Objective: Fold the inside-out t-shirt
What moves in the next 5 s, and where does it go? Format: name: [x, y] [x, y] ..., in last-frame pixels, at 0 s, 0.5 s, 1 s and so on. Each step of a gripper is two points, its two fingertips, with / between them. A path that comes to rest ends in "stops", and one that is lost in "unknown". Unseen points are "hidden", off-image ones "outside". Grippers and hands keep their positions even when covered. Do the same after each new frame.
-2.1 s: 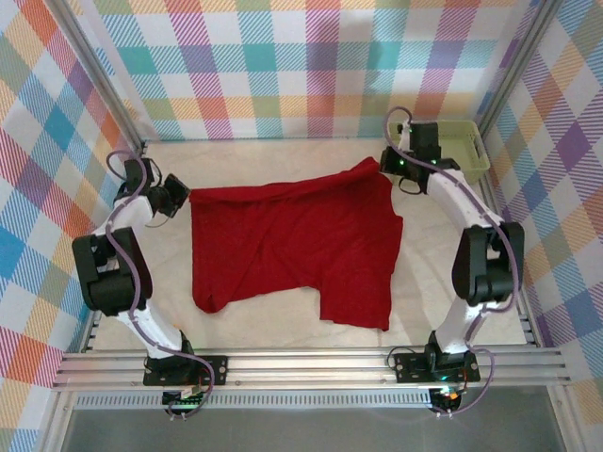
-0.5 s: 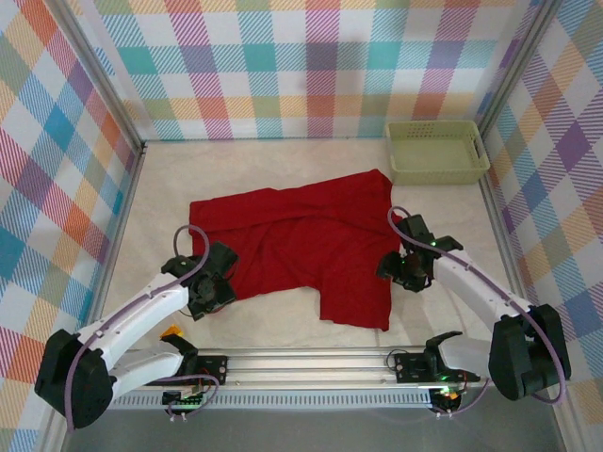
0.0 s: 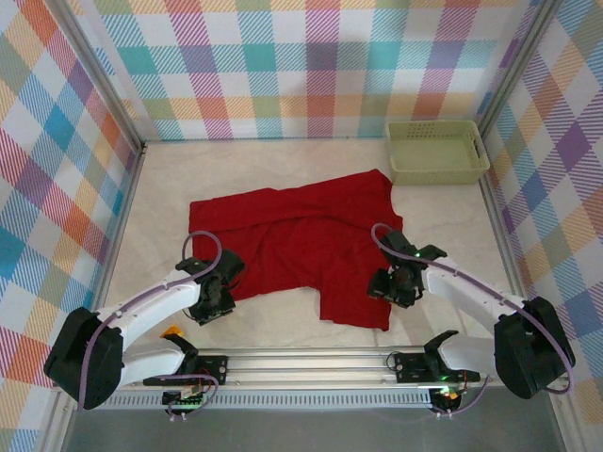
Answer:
red t-shirt: [305, 247] [305, 247] [304, 244] [299, 228] [297, 221] [297, 217] [296, 214] [293, 214] [292, 214] [292, 214] [298, 221]
robot's left gripper: [208, 317]/[220, 312] [211, 311]/[213, 310] [210, 294]/[210, 294] [184, 264]/[184, 264] [184, 231]/[184, 231] [182, 220]/[190, 211] [194, 207]/[208, 194] [202, 220]/[216, 208] [202, 220]/[217, 206] [202, 220]/[217, 206] [205, 228]/[222, 213]
robot's right gripper: [373, 294]/[390, 300] [377, 317]/[391, 322] [387, 311]/[388, 311] [397, 239]/[398, 239] [386, 178]/[387, 178] [373, 176]/[384, 177] [357, 187]/[375, 190] [364, 210]/[388, 217] [367, 200]/[396, 207] [370, 203]/[388, 208] [382, 209]/[382, 209]

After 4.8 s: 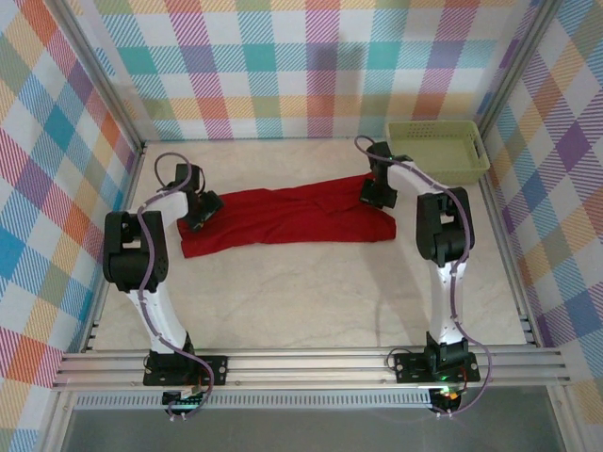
red t-shirt: [292, 215] [305, 229] [294, 235] [278, 240] [264, 243] [260, 245] [259, 245] [268, 241] [297, 242] [320, 251] [320, 251]
robot's left gripper: [202, 223]/[217, 209] [222, 243]/[242, 230] [205, 255]/[225, 240] [211, 264]/[221, 256] [216, 261]/[223, 255] [189, 272]/[204, 258] [199, 259]/[216, 246] [226, 259]/[236, 252] [285, 220]/[296, 217] [287, 215]/[308, 219] [306, 227]/[322, 233]
robot's right gripper: [374, 205]/[374, 205] [395, 192]/[396, 192] [348, 184]/[349, 184] [271, 202]/[272, 202] [233, 219]/[233, 218] [215, 230]/[225, 229] [253, 210]/[274, 206] [289, 220]/[301, 218] [337, 268]/[349, 268] [351, 240]/[369, 243] [345, 220]/[360, 223]

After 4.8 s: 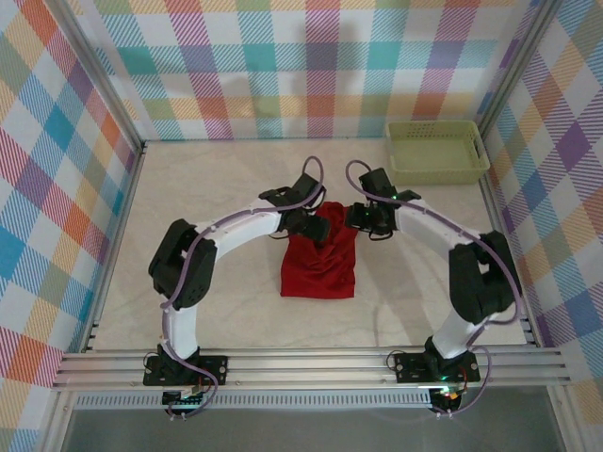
red t-shirt: [320, 251] [320, 251] [313, 246] [311, 244] [311, 243] [311, 243] [310, 235] [309, 232] [309, 232] [309, 234] [302, 212]
robot's left gripper: [302, 224]/[322, 231] [307, 225]/[311, 226] [274, 212]/[275, 212] [262, 207]/[280, 206] [279, 201]/[300, 208] [290, 203]/[294, 204] [271, 186]/[274, 185] [255, 204]/[275, 197] [272, 211]/[288, 206] [289, 205]/[295, 203] [274, 180]/[275, 180]
robot's right gripper: [350, 222]/[366, 225] [346, 216]/[353, 217] [352, 211]/[353, 211] [350, 198]/[350, 198] [347, 194]/[347, 194] [347, 194]/[348, 194] [349, 187]/[350, 187] [345, 191]/[367, 193] [336, 206]/[356, 213] [335, 204]/[338, 205] [328, 166]/[329, 166]

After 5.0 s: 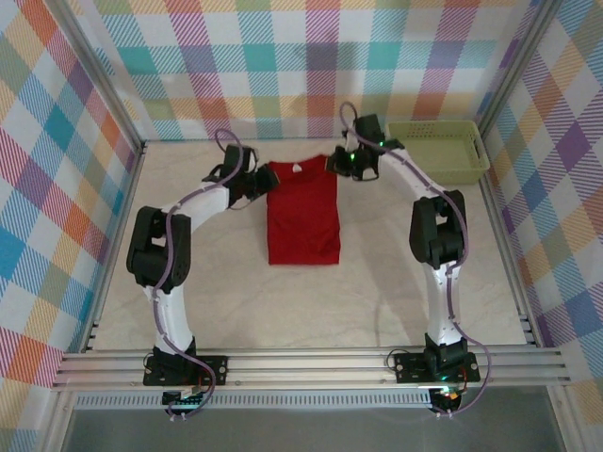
red t-shirt: [302, 212] [303, 210] [305, 231] [293, 226] [290, 228] [291, 230] [258, 217] [216, 200] [204, 196] stops
robot's left gripper: [274, 181]/[275, 181] [273, 167]/[274, 166] [279, 234]/[280, 234] [260, 231]/[262, 230] [223, 241]/[245, 226] [268, 236]/[298, 227] [249, 221]/[278, 215] [192, 199]/[222, 203] [189, 194]/[218, 203] [197, 219]/[229, 222] [191, 209]/[224, 209]
robot's right gripper: [328, 168]/[330, 168] [328, 159]/[330, 160] [333, 209]/[334, 209] [316, 196]/[317, 196] [313, 188]/[335, 191] [325, 176]/[353, 181] [350, 204]/[381, 209] [385, 206]/[420, 213] [389, 214]/[424, 221] [392, 235]/[424, 236] [398, 221]/[429, 220]

